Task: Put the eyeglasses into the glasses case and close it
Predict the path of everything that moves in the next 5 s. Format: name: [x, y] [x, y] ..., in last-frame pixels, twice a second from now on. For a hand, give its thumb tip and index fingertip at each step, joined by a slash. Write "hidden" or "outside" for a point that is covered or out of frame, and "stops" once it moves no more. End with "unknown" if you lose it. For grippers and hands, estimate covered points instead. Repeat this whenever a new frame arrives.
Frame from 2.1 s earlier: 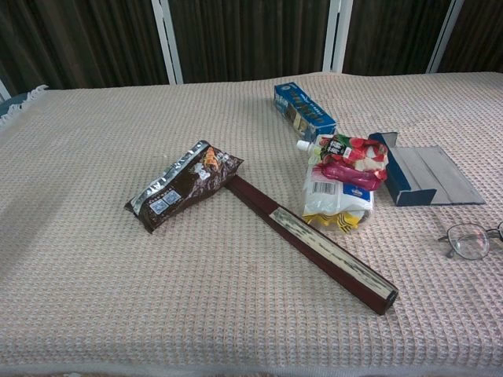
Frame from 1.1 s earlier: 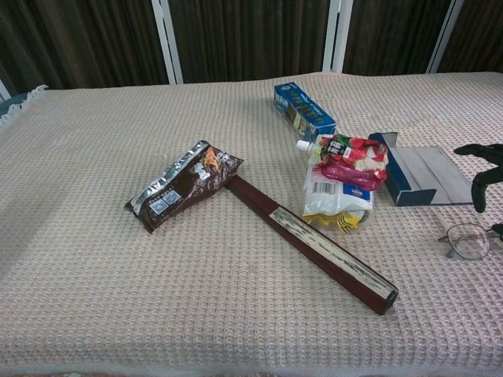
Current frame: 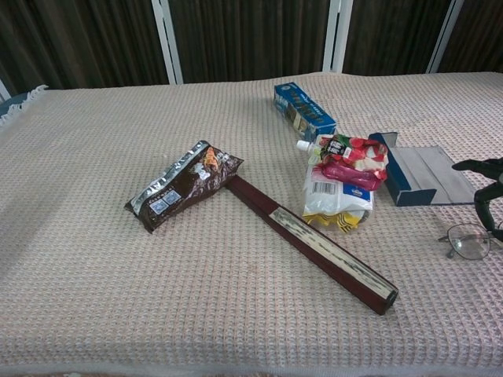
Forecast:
wire-rimmed eyeglasses: [494, 240] [494, 237] [499, 203] [488, 156] [426, 163] [406, 172] [407, 173] [409, 174] [409, 174] [408, 173] [397, 173]
five-fingered robot hand: [494, 233]/[491, 229] [491, 229]/[489, 226] [500, 192]/[499, 188] outside [430, 148]/[427, 145] [400, 161]/[397, 158] [410, 165]/[379, 151] [436, 164]/[386, 132] [439, 166]/[388, 125] [426, 170]/[376, 128] [405, 167]/[356, 126]

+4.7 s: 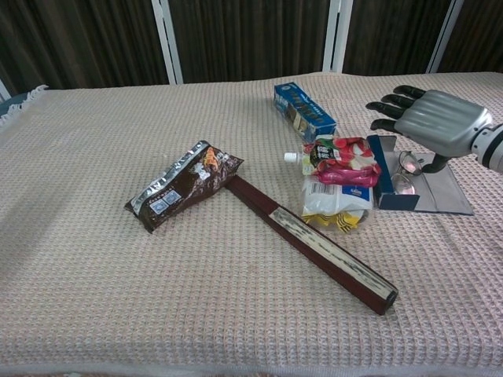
wire-rimmed eyeglasses: [406, 173] [391, 174] [389, 174] [388, 174] [388, 174] [388, 174] [376, 165] [365, 162] [364, 162] [395, 171] [438, 195]
dark blue glasses case: [413, 178] [413, 178] [413, 178] [413, 178] [413, 178] [413, 178] [402, 171] [386, 166] [385, 165] [413, 173] [450, 194]
red drink pouch with spout: [340, 161] [340, 161] [340, 161] [340, 161] [340, 161] [340, 161] [332, 158] [325, 157] stops
five-fingered robot hand: [422, 170]/[372, 129] [394, 166]/[345, 123] [441, 175]/[400, 142] [478, 184]/[446, 160] [473, 193]/[457, 179] [466, 196]/[448, 182] [448, 184]/[433, 174] [424, 170]/[404, 159] [421, 169]/[405, 161] [459, 178]/[444, 170] [500, 203]/[489, 196]

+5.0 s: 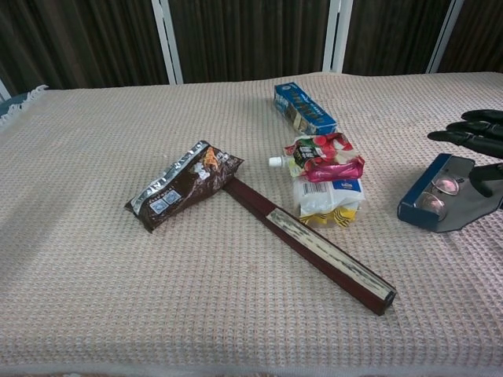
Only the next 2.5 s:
wire-rimmed eyeglasses: [438, 195] [430, 197] [418, 187] [415, 185] [406, 175] [406, 175]
dark blue glasses case: [450, 194] [438, 196] [427, 187] [421, 183] [409, 173] [409, 173]
five-fingered robot hand: [500, 203]/[489, 196] [461, 196]/[457, 191] [441, 181]/[438, 176] [423, 174]/[418, 167] [401, 161]/[385, 153] [417, 161]/[369, 119]

